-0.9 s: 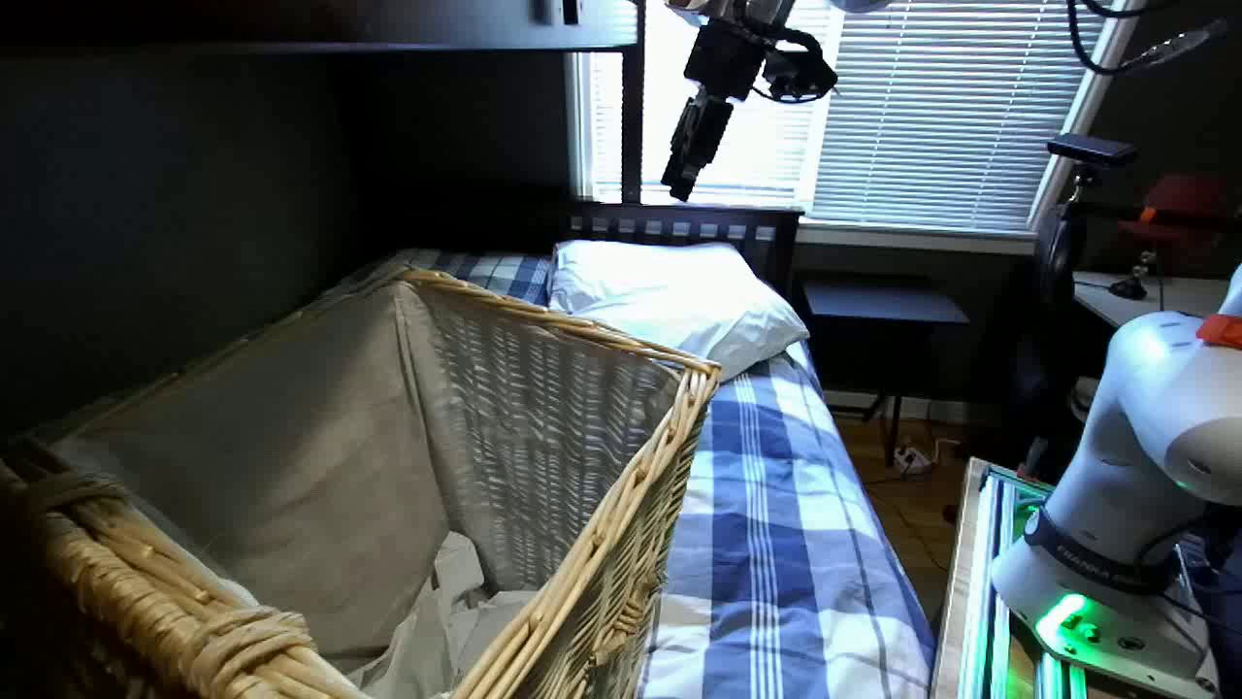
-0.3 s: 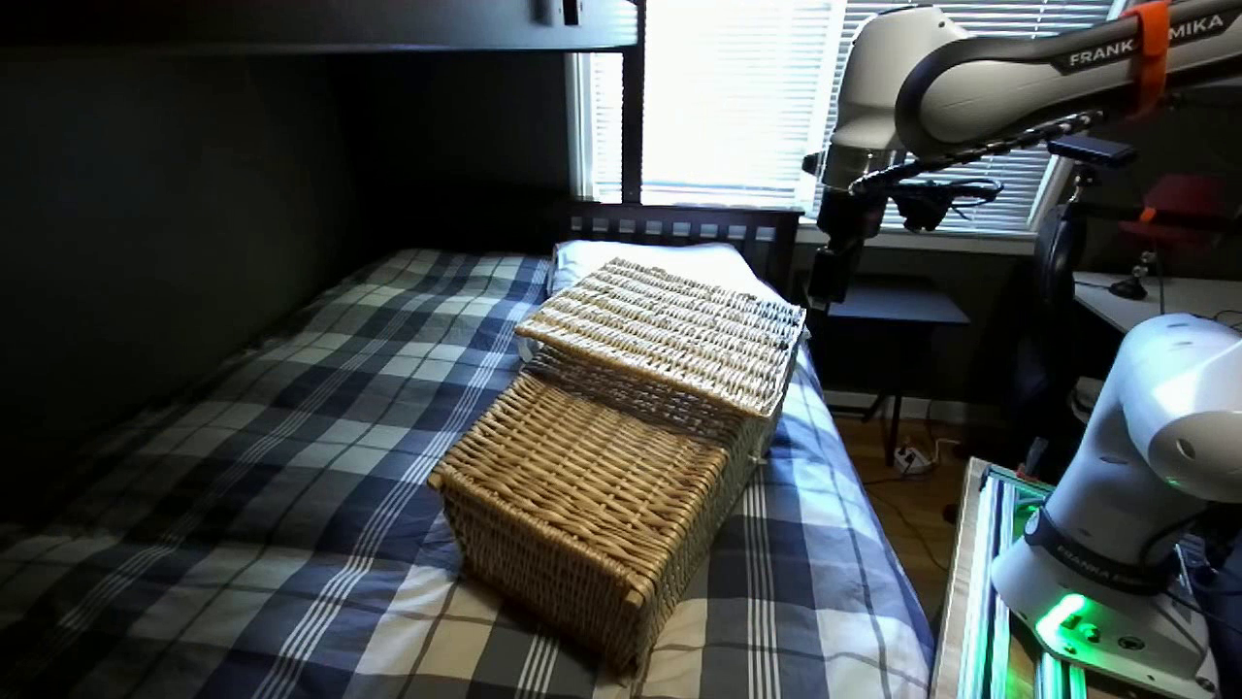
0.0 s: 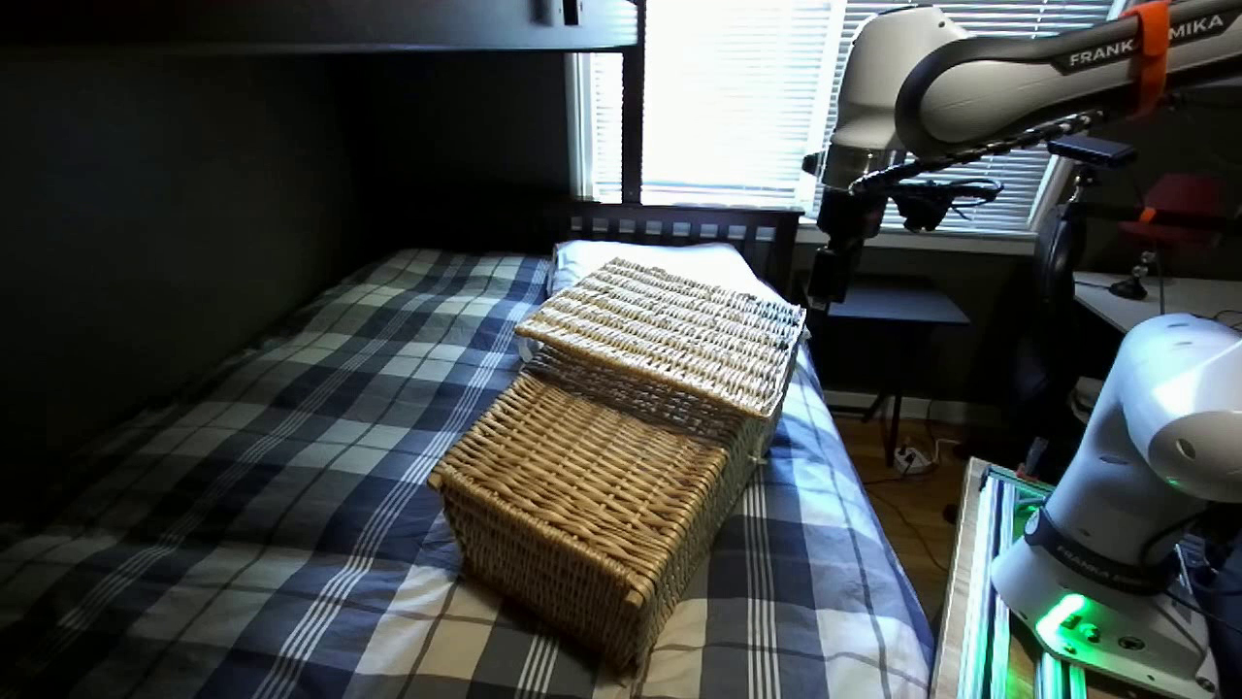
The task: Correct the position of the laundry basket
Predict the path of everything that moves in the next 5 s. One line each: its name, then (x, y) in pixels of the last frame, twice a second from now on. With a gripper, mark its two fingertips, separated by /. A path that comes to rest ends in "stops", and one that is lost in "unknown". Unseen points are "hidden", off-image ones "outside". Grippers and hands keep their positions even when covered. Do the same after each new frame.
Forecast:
gripper: (834, 302)/(817, 324) (834, 302)/(817, 324) (829, 298)/(813, 317) (807, 279)/(801, 283) (796, 280)/(799, 273) (790, 290)/(795, 281) (788, 310)/(796, 297) (773, 332)/(783, 311) (759, 334)/(773, 303) (759, 320)/(777, 282) (760, 305)/(777, 261)

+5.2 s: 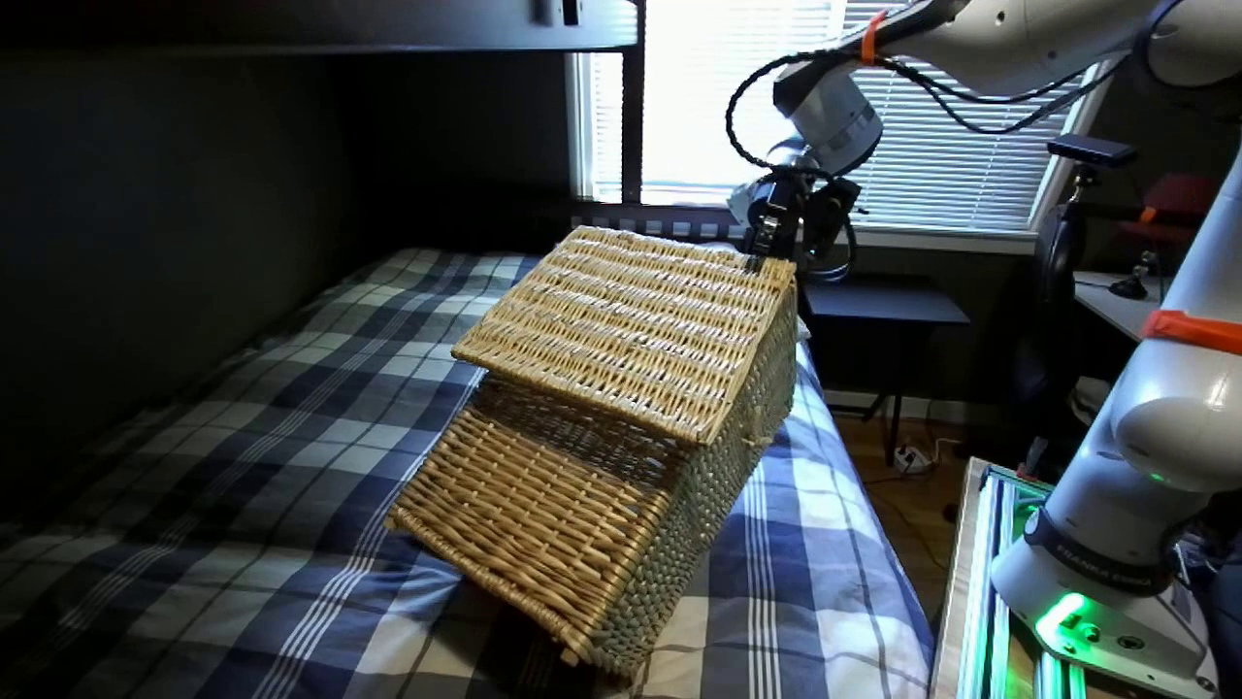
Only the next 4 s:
wicker laundry basket: (613, 443) (590, 450) (557, 464) (519, 479) (437, 506) (326, 542) (354, 531) stops
gripper: (749, 297)/(764, 255) (725, 287)/(743, 252) (703, 310)/(740, 285) (679, 342)/(733, 328) (628, 329)/(684, 324) (614, 367)/(642, 392) (622, 353)/(631, 387) (715, 304)/(715, 341) (831, 284)/(827, 319)

